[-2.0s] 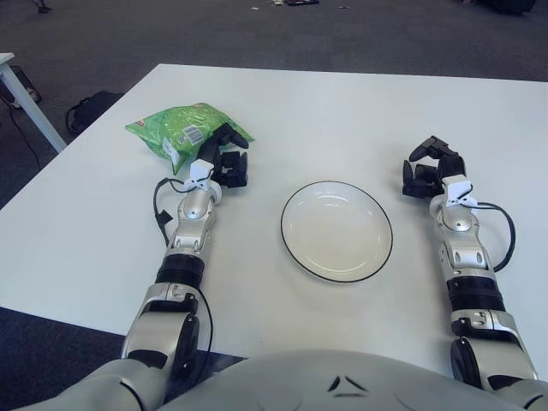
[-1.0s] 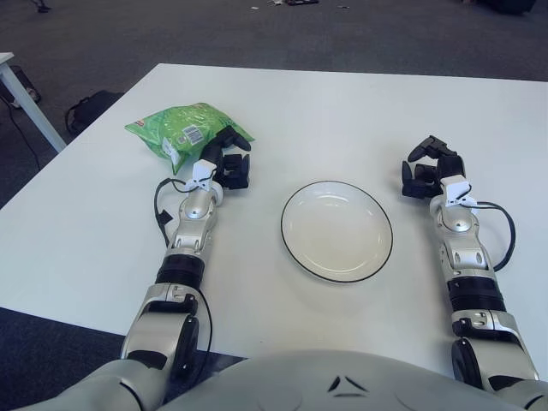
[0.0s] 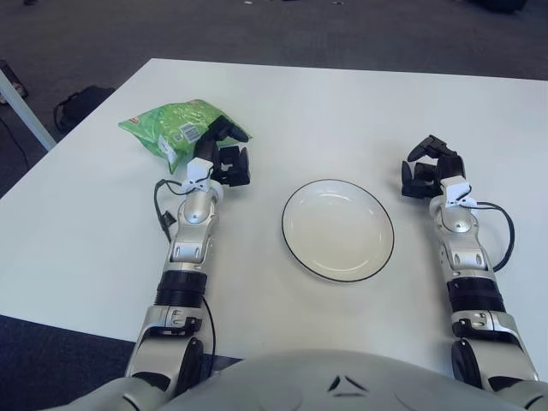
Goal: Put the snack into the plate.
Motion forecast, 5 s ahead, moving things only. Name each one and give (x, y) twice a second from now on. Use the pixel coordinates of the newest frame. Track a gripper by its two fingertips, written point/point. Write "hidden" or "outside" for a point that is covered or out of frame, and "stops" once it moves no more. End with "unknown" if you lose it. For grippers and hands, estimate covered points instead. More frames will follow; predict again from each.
left gripper: (245, 148)/(247, 140) (248, 137)/(249, 124) (252, 126)/(250, 108) (241, 113)/(233, 91) (237, 113)/(225, 82) (228, 122)/(216, 77) (221, 128)/(206, 84) (211, 142)/(194, 102) (201, 152)/(186, 110) (199, 152)/(188, 112) (195, 153)/(185, 110)

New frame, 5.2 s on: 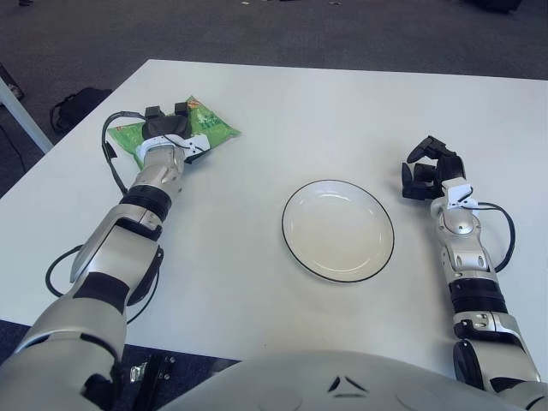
green snack bag: (172, 134) (172, 134) (173, 133) (192, 124) (217, 105) (244, 91) (280, 108) (315, 124) (325, 147) (318, 165) (319, 179)
left gripper: (193, 154)/(183, 109) (189, 152)/(182, 106) (193, 147)/(186, 106) (208, 139)/(208, 101) (229, 122)/(233, 84) (252, 110)/(260, 72) (278, 126)/(295, 88) (305, 142)/(330, 105) (312, 162)/(343, 134) (311, 182)/(342, 159) (313, 206)/(349, 175)

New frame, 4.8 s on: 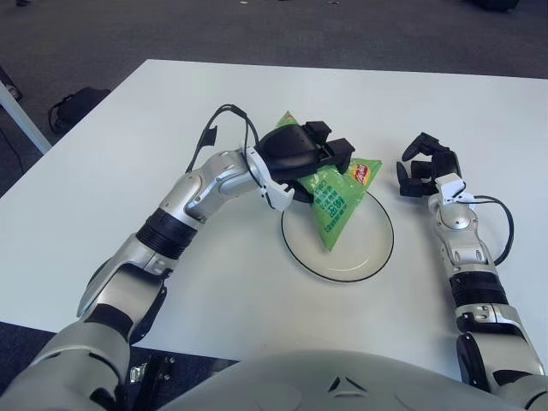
green snack bag: (317, 175) (323, 185) (332, 189) (337, 193) (339, 196) (324, 185) (306, 171) (320, 183) (335, 194) stops
white plate with dark rim: (337, 231) (340, 232) (350, 236) (354, 242) (355, 246) (353, 239) (334, 221) (333, 219) stops
left gripper: (314, 196)/(343, 172) (312, 220)/(356, 178) (320, 229)/(371, 183) (323, 235)/(379, 188) (329, 241)/(381, 197) (330, 227)/(377, 190) (319, 210)/(366, 180) (327, 221)/(382, 191) (336, 232)/(398, 203) (333, 234)/(397, 208) (332, 233)/(396, 209)

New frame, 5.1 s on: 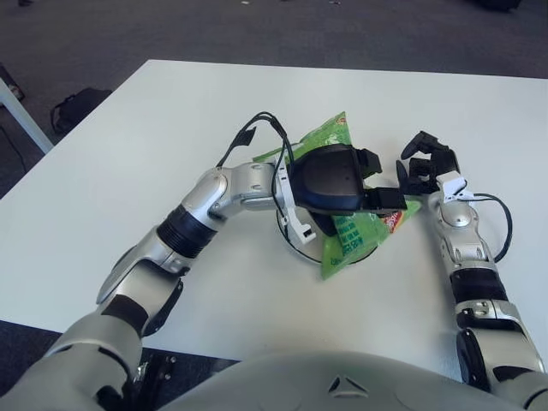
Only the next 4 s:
green snack bag: (335, 193) (328, 204) stops
left gripper: (332, 233)/(396, 210) (327, 241)/(378, 210) (319, 248)/(387, 215) (313, 243)/(408, 190) (300, 214)/(393, 143) (281, 168)/(333, 84) (262, 139)/(281, 74) (243, 124)/(245, 100) (235, 137)/(237, 122)

